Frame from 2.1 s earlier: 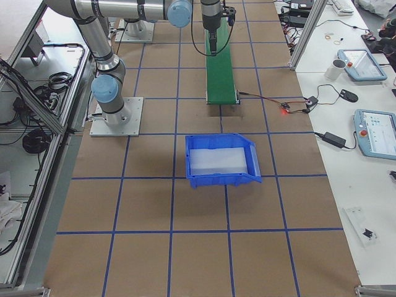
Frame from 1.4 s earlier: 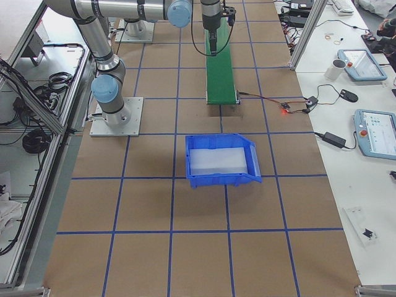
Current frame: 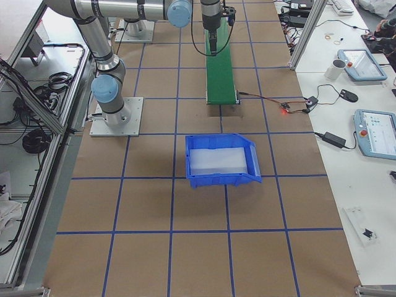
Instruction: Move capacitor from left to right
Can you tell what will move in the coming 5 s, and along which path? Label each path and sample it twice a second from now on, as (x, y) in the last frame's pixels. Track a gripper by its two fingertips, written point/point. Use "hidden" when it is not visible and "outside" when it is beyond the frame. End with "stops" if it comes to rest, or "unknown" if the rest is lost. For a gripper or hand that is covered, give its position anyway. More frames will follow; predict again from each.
robot's left gripper: outside outside outside outside outside outside outside outside outside (207, 1)/(208, 4) (210, 14)/(211, 16)

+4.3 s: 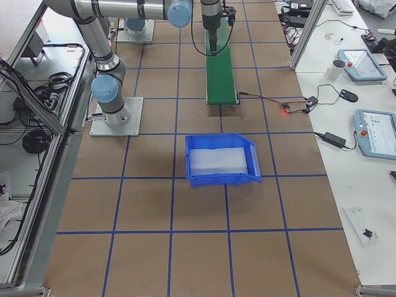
robot's left gripper: outside (209, 9)/(210, 12) (213, 19)/(214, 22) (215, 21)/(215, 24) (215, 21)/(216, 24) (217, 17)/(218, 24) (219, 7)/(220, 15) outside/(217, 5) outside/(205, 3) outside/(204, 1) outside/(201, 2)
robot's right gripper: (214, 44)/(214, 56) (213, 44)/(214, 56) (214, 44)/(214, 56) (214, 44)/(214, 56) (214, 44)/(214, 56) (213, 44)/(214, 56) (214, 44)/(214, 57) (213, 47)/(215, 59) (214, 50)/(217, 62) (216, 56)/(219, 70) (220, 62)/(222, 76)

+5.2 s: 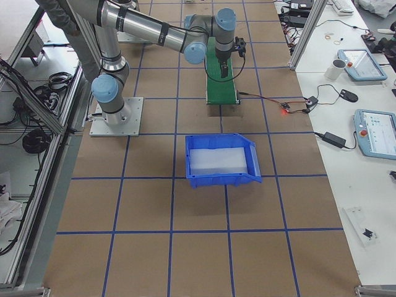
small black capacitor: hidden hidden hidden hidden hidden hidden (222, 74) (222, 76) (223, 80) (223, 84) (226, 88)
robot's right gripper: (220, 63)/(223, 77) (222, 65)/(225, 79) (223, 65)/(225, 79) (222, 66)/(224, 80) (223, 69)/(226, 83) (223, 69)/(225, 84) (223, 71)/(224, 85) (222, 72)/(224, 85) (222, 73)/(224, 86) (222, 79)/(223, 89) (222, 84)/(223, 89)

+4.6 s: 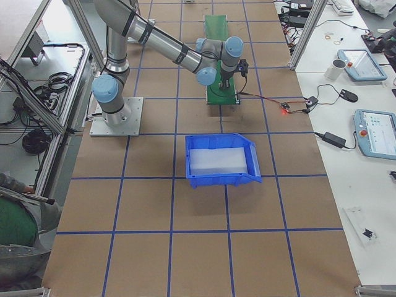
small black capacitor: (223, 84) (226, 88) (229, 92) (229, 103) (225, 129) (221, 149) (221, 154) (221, 158) (223, 159) (225, 159) (226, 159)
robot's right gripper: (222, 79)/(223, 89) (222, 85)/(223, 90) (228, 87)/(229, 91) (228, 103)/(229, 108) (220, 134)/(221, 140) (220, 148)/(222, 155) (220, 155)/(221, 161) (219, 155)/(220, 161) (225, 152)/(227, 163) (227, 146)/(230, 161) (225, 125)/(227, 142)

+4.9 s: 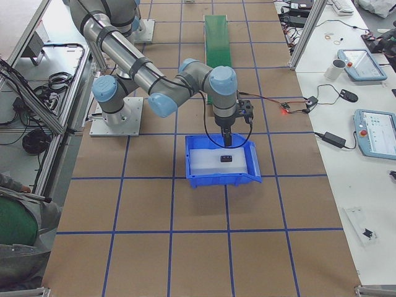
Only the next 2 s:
robot's right gripper: (225, 129)/(228, 145) (225, 94)/(225, 111) (226, 63)/(226, 78) (221, 46)/(220, 59) (220, 45)/(218, 58)

